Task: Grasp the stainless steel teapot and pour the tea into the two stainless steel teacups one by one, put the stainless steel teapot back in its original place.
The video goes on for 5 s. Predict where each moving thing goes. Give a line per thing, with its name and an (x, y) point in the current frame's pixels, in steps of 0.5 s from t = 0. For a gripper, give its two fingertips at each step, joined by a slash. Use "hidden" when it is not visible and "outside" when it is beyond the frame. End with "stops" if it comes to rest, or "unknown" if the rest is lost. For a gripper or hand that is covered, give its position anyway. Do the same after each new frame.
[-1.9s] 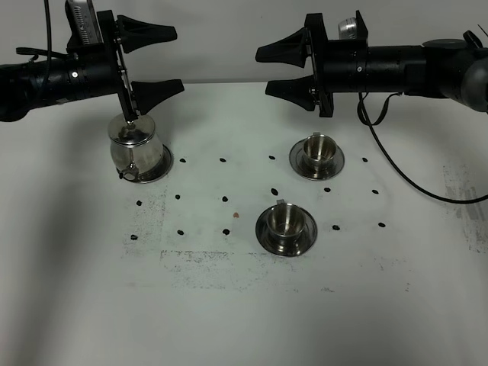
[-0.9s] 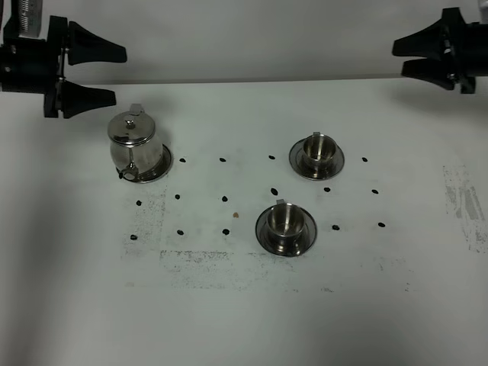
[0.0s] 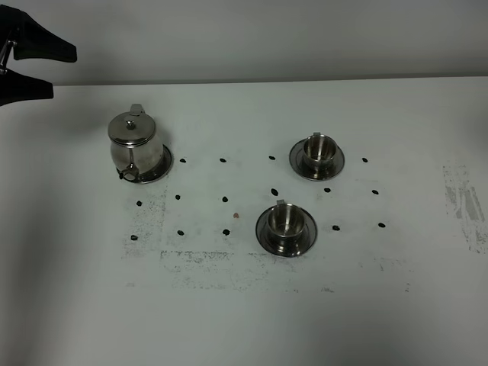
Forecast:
left gripper: (76, 54)/(53, 91) (76, 55)/(53, 91) (76, 55)/(53, 91) (76, 56)/(53, 91) (76, 56)/(53, 90) (76, 57)/(53, 89) (76, 57)/(53, 89) (77, 54)/(54, 86) (82, 49)/(59, 79) (190, 79)/(170, 89) (217, 96)/(201, 99)

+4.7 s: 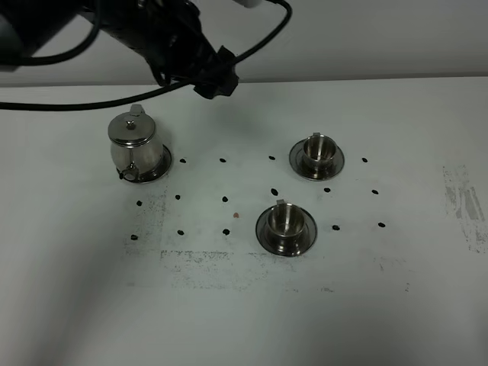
left gripper: (229, 90)/(210, 93) (211, 99)/(196, 103) (193, 109)/(181, 112) (175, 117)/(166, 120) (160, 124)/(152, 127) (153, 123)/(146, 126) (139, 119)/(132, 121) (128, 112)/(120, 114) (137, 117)/(129, 119) (131, 119)/(123, 121) (125, 121)/(118, 123)

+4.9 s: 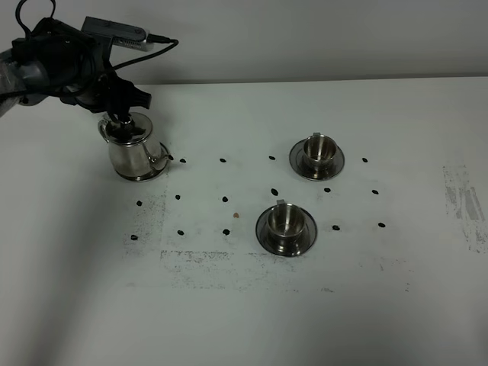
left gripper: (127, 120)/(119, 122) (121, 125)/(113, 126) (95, 132)/(87, 133) (76, 133)/(69, 135) (73, 125)/(66, 127) (77, 119)/(69, 122) (87, 135)/(80, 137) (91, 144)/(84, 146) (89, 154)/(82, 156) (88, 162)/(81, 164) (88, 169)/(81, 171)

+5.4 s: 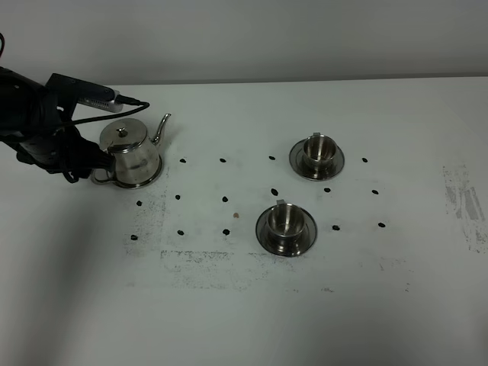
left gripper: (88, 175)/(81, 177) (90, 179)/(82, 181) (92, 183)/(82, 185) (95, 186)/(85, 188) (101, 184)/(92, 183) (108, 182)/(97, 177) (116, 180)/(101, 172) (123, 179)/(101, 172) (131, 179)/(101, 173) (130, 179)/(106, 176) (127, 181)/(113, 179)

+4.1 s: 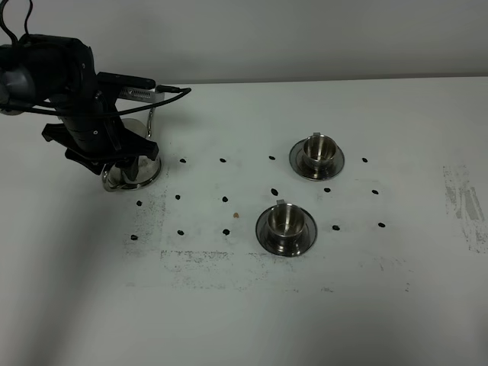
stainless steel teapot: (130, 151) (131, 150) (132, 149) (143, 145) (162, 140) (180, 134) (200, 125) (228, 110) (251, 106) (248, 100) (252, 101)
left gripper: (133, 178)/(101, 173) (129, 180)/(108, 176) (126, 181)/(115, 179) (131, 174)/(125, 174) (143, 162)/(137, 163) (155, 150)/(149, 151) (171, 135)/(165, 137) (199, 118)/(194, 122) (222, 112)/(219, 117) (221, 104)/(217, 108) (225, 102)/(221, 107)

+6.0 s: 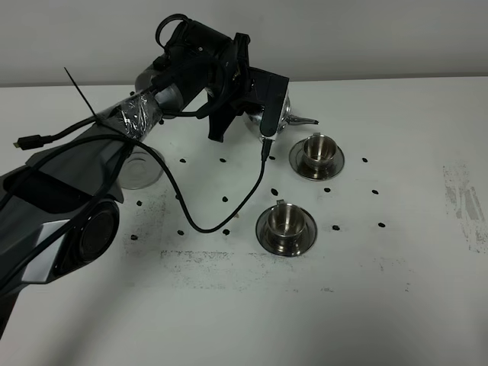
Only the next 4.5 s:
stainless steel teapot: (265, 109) (267, 108) (270, 108) (270, 109) (272, 108) (274, 107) stops
left gripper: (239, 105)/(236, 110) (241, 102)/(238, 106) (245, 99)/(242, 104) (246, 97)/(243, 102) (248, 95)/(245, 100) (251, 93)/(247, 97) (254, 91)/(251, 95) (256, 88)/(253, 93) stops

